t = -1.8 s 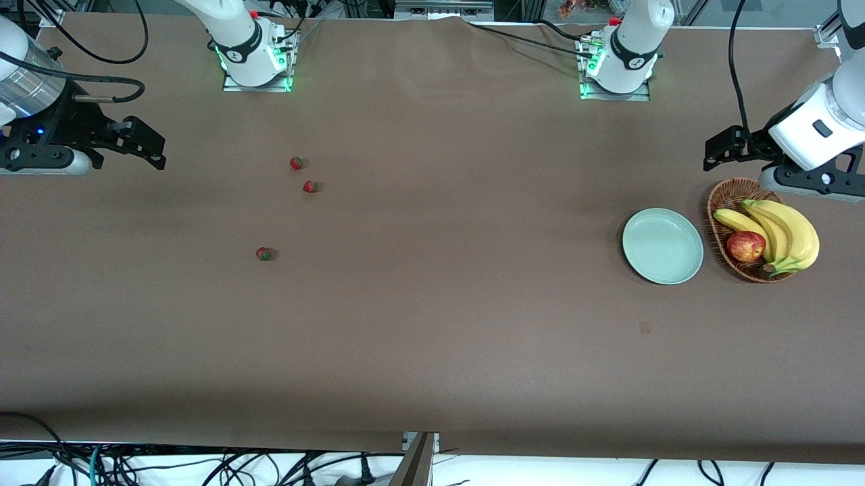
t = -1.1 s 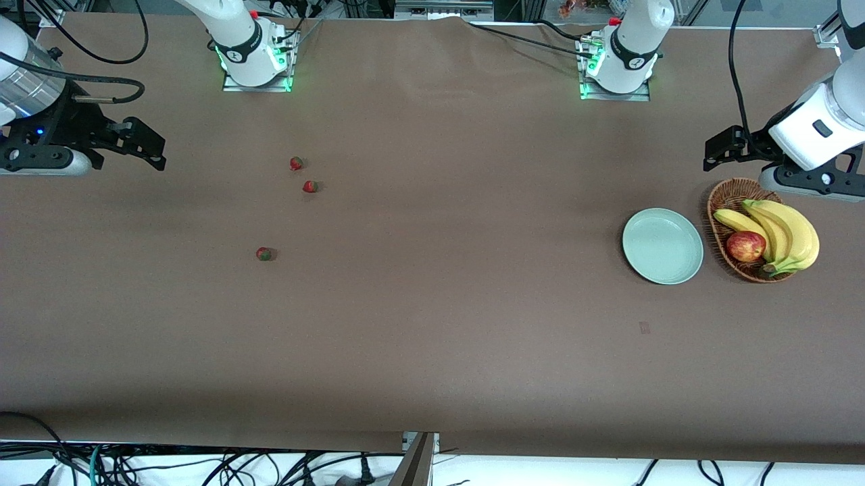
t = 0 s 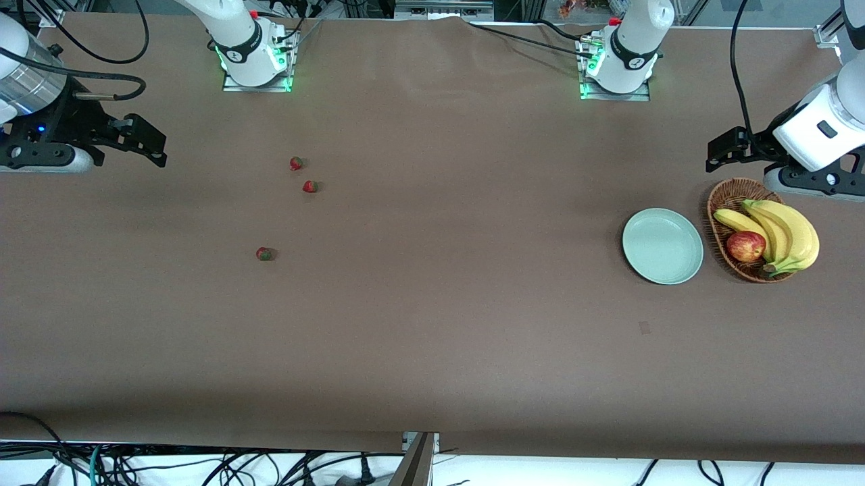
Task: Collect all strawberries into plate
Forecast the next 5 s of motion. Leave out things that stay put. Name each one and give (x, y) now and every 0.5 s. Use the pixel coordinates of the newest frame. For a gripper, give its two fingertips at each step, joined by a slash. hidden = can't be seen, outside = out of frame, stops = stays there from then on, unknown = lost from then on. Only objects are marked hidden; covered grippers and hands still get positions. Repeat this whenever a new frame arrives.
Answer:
robot's left gripper: (709, 167)/(762, 174) (710, 170)/(763, 174) (710, 170)/(764, 174) (711, 171)/(764, 175) (713, 174)/(766, 178) (710, 174)/(762, 178) (706, 177)/(757, 180) (703, 180)/(754, 183) (702, 181)/(753, 185) (700, 183)/(751, 187) (692, 193)/(741, 197)
robot's right gripper: (106, 161)/(163, 163) (123, 146)/(179, 146) (185, 167)/(231, 163) (253, 172)/(289, 170) (272, 183)/(304, 183) (273, 175)/(304, 175) (280, 167)/(303, 168) (287, 168)/(298, 169) (287, 176)/(298, 176) (330, 211)/(341, 213) (441, 239)/(451, 244)

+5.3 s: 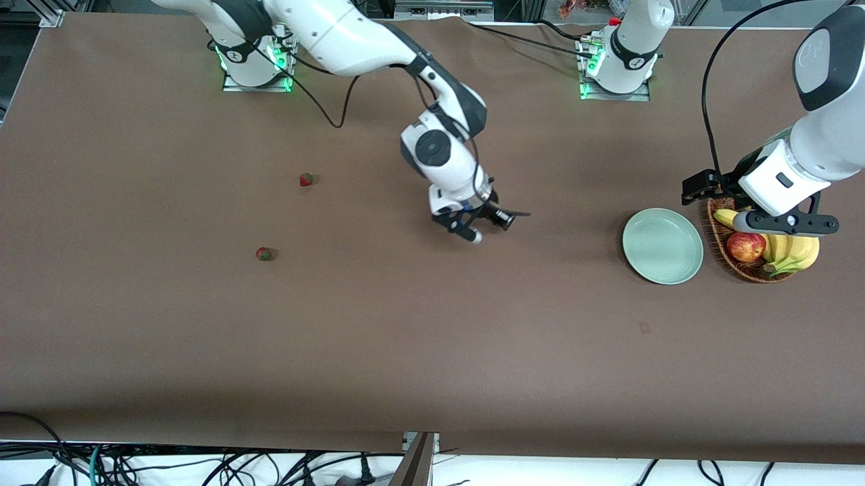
robot's left gripper: (685, 200)/(733, 203) (682, 201)/(730, 205) (647, 213)/(692, 215) (549, 231)/(588, 226) (518, 248)/(551, 238) (502, 233)/(533, 223) (505, 227)/(527, 220) (515, 227)/(526, 223) (614, 241)/(627, 238) (680, 242)/(692, 243) (677, 246)/(692, 247)
robot's right gripper: (497, 224)/(506, 228) (502, 221)/(524, 233) (431, 227)/(465, 241) (326, 228)/(365, 233) (289, 200)/(322, 204) (282, 182)/(312, 187) (297, 180)/(323, 184) (305, 182)/(316, 184) (317, 196)/(328, 197) (388, 246)/(400, 249) (462, 253)/(473, 258)

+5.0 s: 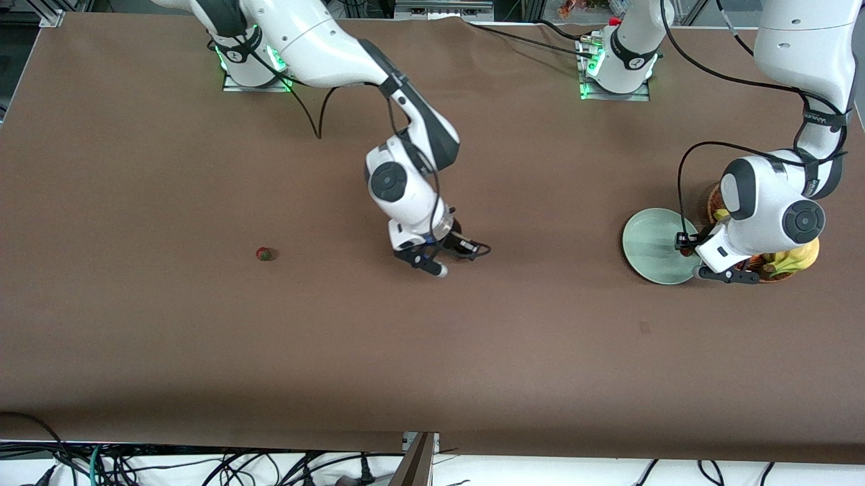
robot's left gripper: (678, 246)/(691, 247) (680, 243)/(717, 248) (655, 243)/(693, 246) (557, 233)/(594, 230) (523, 229)/(556, 223) (522, 229)/(552, 222) (530, 229)/(541, 226) (575, 238)/(588, 236) (672, 237)/(685, 238) (662, 250)/(675, 250) (658, 248)/(688, 251)
robot's right gripper: (459, 254)/(470, 259) (512, 224)/(525, 231) (492, 228)/(516, 246) (398, 240)/(432, 257) (287, 253)/(325, 260) (240, 259)/(276, 259) (246, 255)/(275, 255) (256, 253)/(271, 253) (267, 262)/(280, 261) (360, 263)/(372, 265) (454, 263)/(465, 267)

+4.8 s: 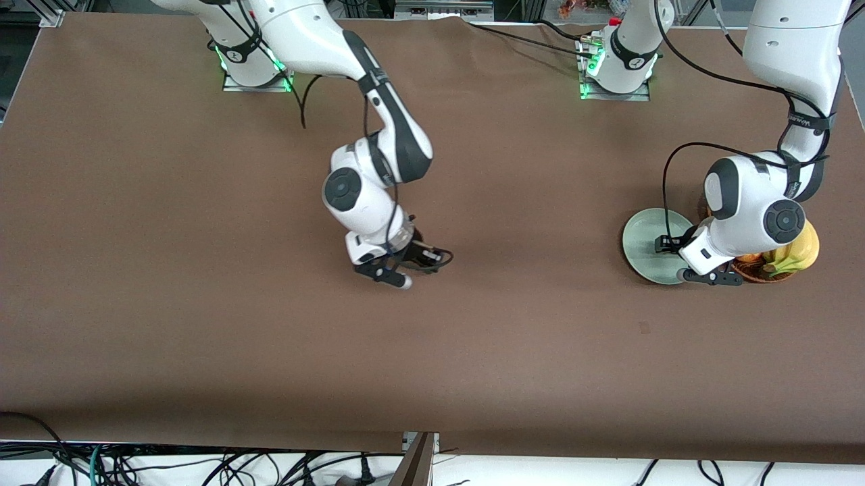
red strawberry: hidden hidden (544, 242) (560, 234) hidden hidden hidden hidden hidden hidden hidden
robot's left gripper: (658, 249)/(679, 251) (668, 240)/(706, 244) (654, 239)/(691, 242) (569, 228)/(606, 225) (557, 229)/(590, 224) (548, 234)/(580, 228) (547, 231)/(570, 226) (551, 226)/(562, 223) (584, 238)/(596, 235) (657, 239)/(670, 238) (639, 246)/(651, 245)
robot's right gripper: (423, 266)/(434, 269) (499, 244)/(511, 250) (485, 241)/(508, 256) (417, 234)/(450, 247) (318, 219)/(357, 227) (248, 209)/(290, 215) (192, 188)/(237, 190) (175, 171)/(222, 173) (145, 181)/(195, 178) (135, 183)/(185, 179) (126, 184)/(177, 182)

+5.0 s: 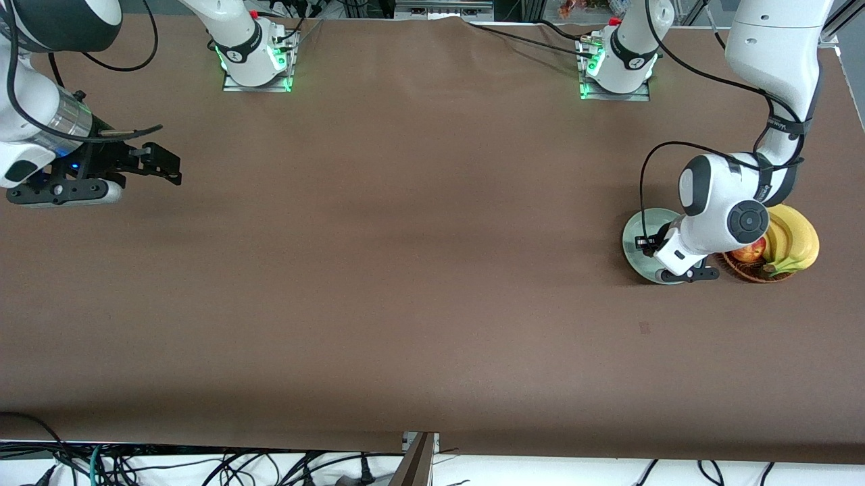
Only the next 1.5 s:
robot's left gripper: (639, 246)/(651, 245) (651, 243)/(686, 245) (685, 206)/(730, 210) (695, 177)/(745, 183)

